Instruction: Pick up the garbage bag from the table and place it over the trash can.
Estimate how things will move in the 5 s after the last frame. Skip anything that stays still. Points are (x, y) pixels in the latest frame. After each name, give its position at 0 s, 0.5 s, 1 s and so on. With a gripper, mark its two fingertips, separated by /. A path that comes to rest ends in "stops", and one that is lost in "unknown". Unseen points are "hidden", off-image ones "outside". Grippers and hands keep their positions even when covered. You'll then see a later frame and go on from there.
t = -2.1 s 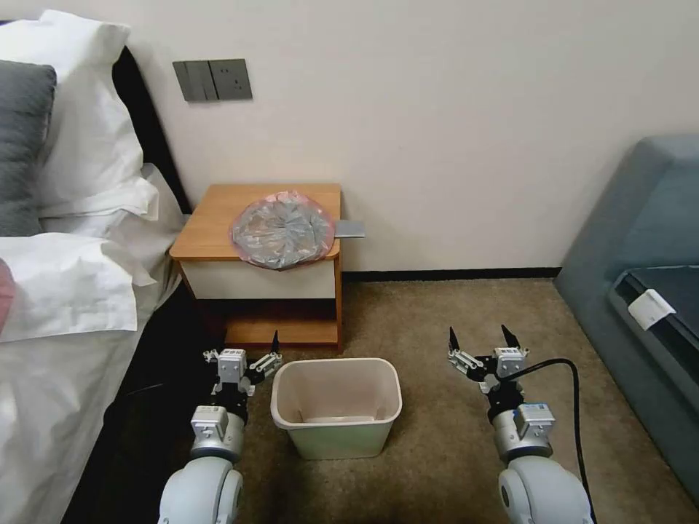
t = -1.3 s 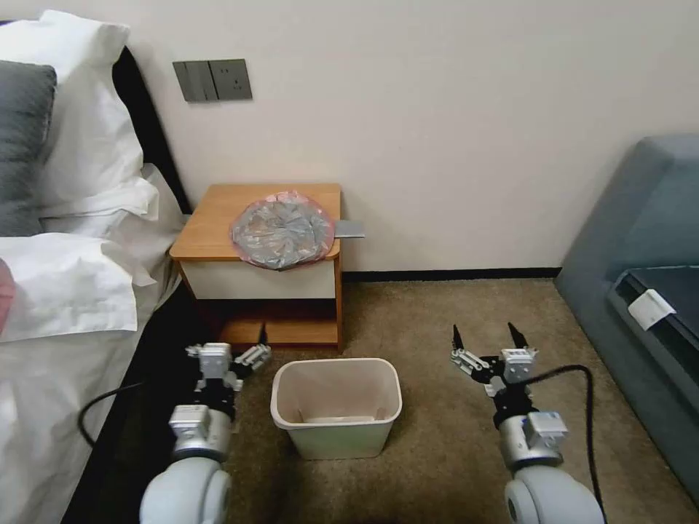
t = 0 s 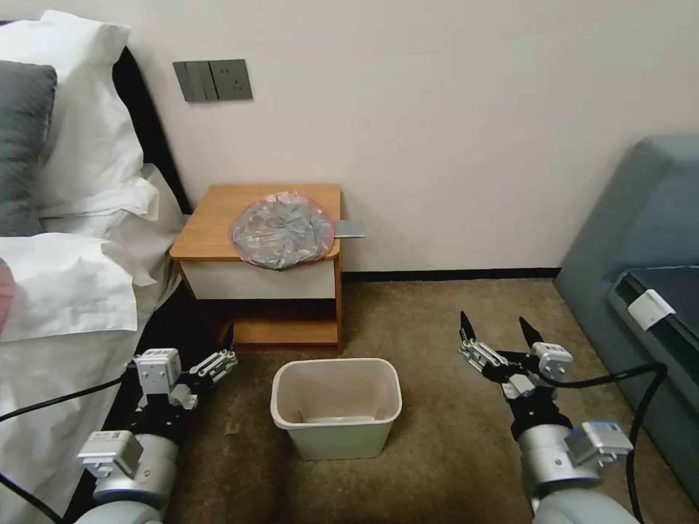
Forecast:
gray garbage bag with pink rim: (285, 229) (285, 229) (285, 229) (285, 229) (280, 261) (275, 293) (276, 329) (281, 368) (286, 407) stops
robot's left gripper: (167, 326)/(230, 323) (151, 319)/(219, 315) (135, 329)/(205, 321) (129, 336)/(201, 326) (128, 331)/(200, 321) (128, 326)/(200, 317) (127, 325)/(198, 315) (129, 324)/(197, 314) (140, 329)/(206, 319) (182, 338)/(242, 333) (224, 369)/(273, 365)
robot's right gripper: (516, 319)/(461, 312) (419, 270)/(403, 239) (367, 246)/(362, 209) (351, 244)/(344, 221) (349, 230)/(347, 225) (353, 243)/(353, 243) (335, 351)/(335, 351) (356, 382)/(352, 380) (385, 388)/(362, 373) (444, 358)/(405, 336) (453, 359)/(414, 335)

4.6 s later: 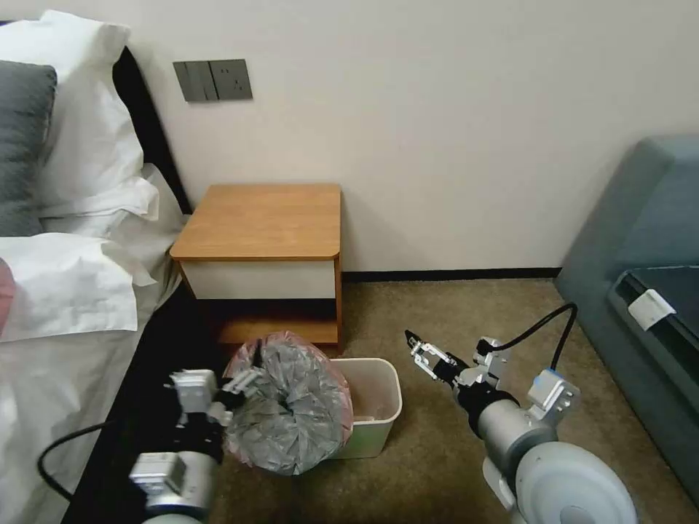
gray garbage bag with pink rim: (287, 403) (289, 403) (291, 404) (304, 405) (313, 403) (315, 401) (314, 391) (305, 379) (294, 373) stops
cream plastic trash can: (336, 407) (336, 407) (336, 407) (336, 407) (336, 407) (336, 406) (335, 394) (325, 375) (317, 362) stops
robot's left gripper: (197, 342)/(256, 338) (227, 371)/(271, 368) (239, 383)/(263, 380) (252, 388)/(276, 386) (262, 383)/(285, 381) (265, 381)/(287, 378) (277, 378)/(286, 377) (273, 349)/(276, 348) (251, 340)/(255, 339) (257, 339)/(261, 339) (256, 332)/(260, 331)
robot's right gripper: (447, 356)/(407, 334) (452, 360)/(413, 336) (448, 364)/(410, 339) (445, 368)/(408, 344) (448, 369)/(410, 343) (447, 382)/(410, 355) (450, 384)/(413, 356) (448, 346)/(405, 334) (363, 361)/(317, 372) (365, 375)/(319, 376) (357, 379)/(313, 371)

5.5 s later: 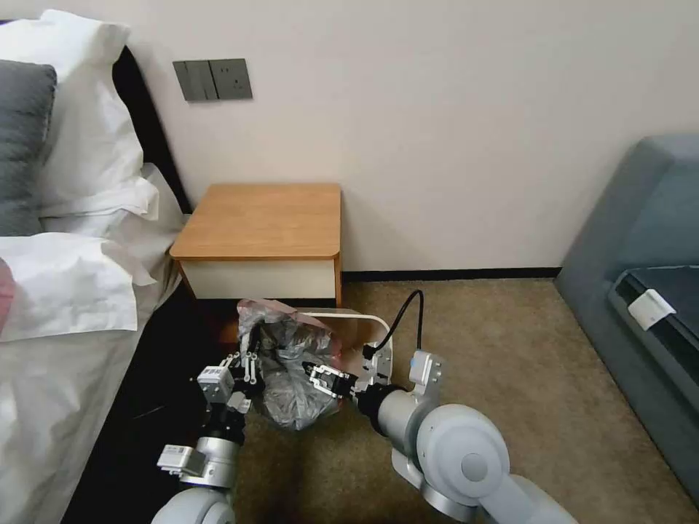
gray garbage bag with pink rim: (289, 362) (292, 363) (295, 362) (301, 353) (301, 343) (295, 338) (295, 338) (292, 338) stops
cream plastic trash can: (317, 354) (318, 357) (319, 361) (320, 363) (310, 353) (294, 336) stops
robot's left gripper: (253, 325)/(257, 324) (254, 327)/(258, 327) (253, 335)/(257, 335) (254, 342)/(258, 342) (247, 340)/(251, 339) (222, 328)/(225, 327) (220, 319)/(223, 318) (228, 318)/(231, 317) (217, 319)/(220, 318) (211, 315)/(215, 314) (218, 306)/(222, 306)
robot's right gripper: (341, 377)/(304, 366) (327, 369)/(314, 366) (331, 356)/(331, 356) (346, 321)/(345, 321) (373, 293)/(373, 293) (376, 328)/(376, 328) (382, 339)/(382, 339) (388, 311)/(388, 311) (396, 321)/(374, 326) (387, 279)/(342, 326) (356, 298)/(324, 345)

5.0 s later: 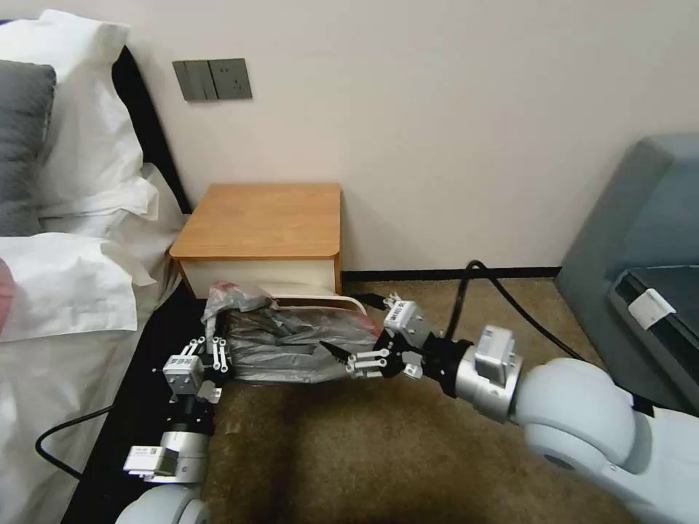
gray garbage bag with pink rim: (289, 336) (290, 334) (291, 333) (289, 334) (302, 324) (302, 323) (299, 326) (294, 324) (292, 323) stops
robot's right gripper: (356, 298)/(324, 345) (347, 302)/(326, 330) (346, 306)/(332, 321) (334, 304)/(334, 304) (349, 257)/(349, 257) (360, 278)/(360, 278) (365, 282)/(364, 282) (388, 280)/(364, 287) (407, 305)/(363, 322) (417, 301)/(372, 317) (424, 300)/(380, 312)

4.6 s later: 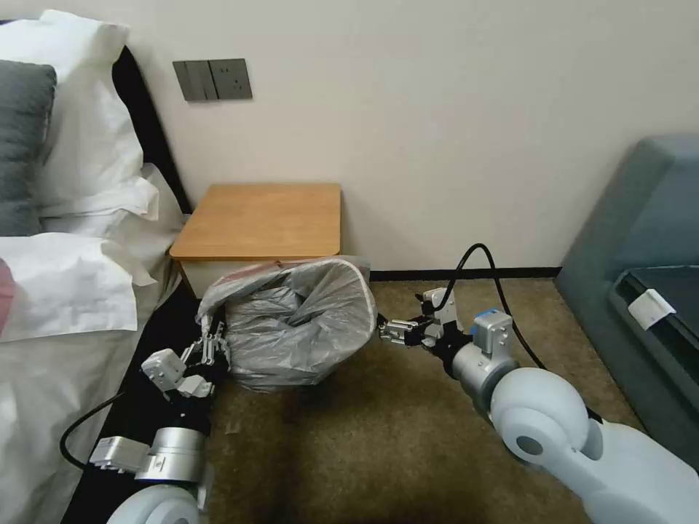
gray garbage bag with pink rim: (288, 322) (289, 329) (290, 336) (291, 343) (293, 340) (297, 334) (304, 332) (298, 330) (294, 335) (329, 382) (348, 407)
cream plastic trash can: (289, 323) (290, 330) (290, 336) (291, 343) (293, 340) (297, 334) (304, 331) (298, 329) (294, 336) (329, 384) (347, 409)
robot's left gripper: (217, 307)/(220, 306) (222, 310)/(225, 309) (216, 320)/(219, 319) (226, 317)/(230, 316) (228, 312)/(232, 312) (232, 302)/(235, 302) (238, 298)/(242, 298) (235, 301)/(239, 301) (232, 319)/(235, 317) (273, 365)/(276, 364) (292, 392)/(295, 391)
robot's right gripper: (417, 298)/(372, 313) (427, 301)/(382, 313) (424, 223)/(370, 256) (265, 319)/(256, 350) (270, 326)/(270, 326) (278, 325)/(278, 325) (291, 318)/(291, 318) (290, 316)/(290, 316) (288, 299)/(288, 299) (427, 261)/(398, 276) (495, 286)/(436, 300)

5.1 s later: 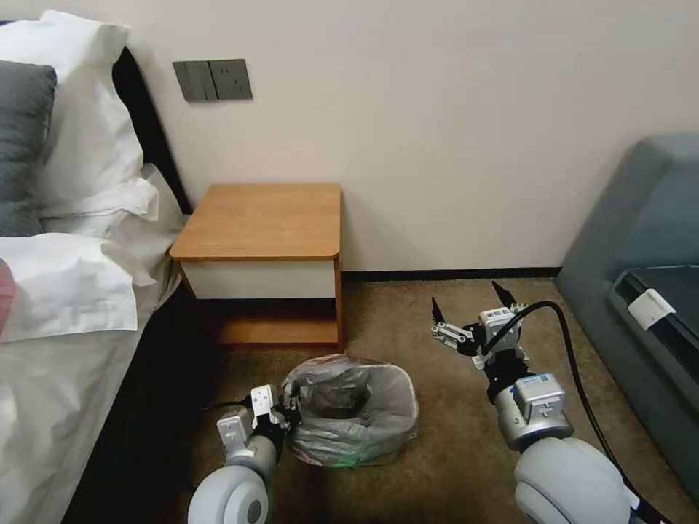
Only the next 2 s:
robot's left gripper: (292, 391)/(298, 389) (276, 397)/(305, 389) (245, 379)/(289, 366) (195, 347)/(255, 345) (192, 362)/(253, 357)
robot's right gripper: (494, 285)/(434, 300) (487, 285)/(428, 300) (485, 288)/(426, 301) (536, 331)/(474, 334) (532, 341)/(469, 346)

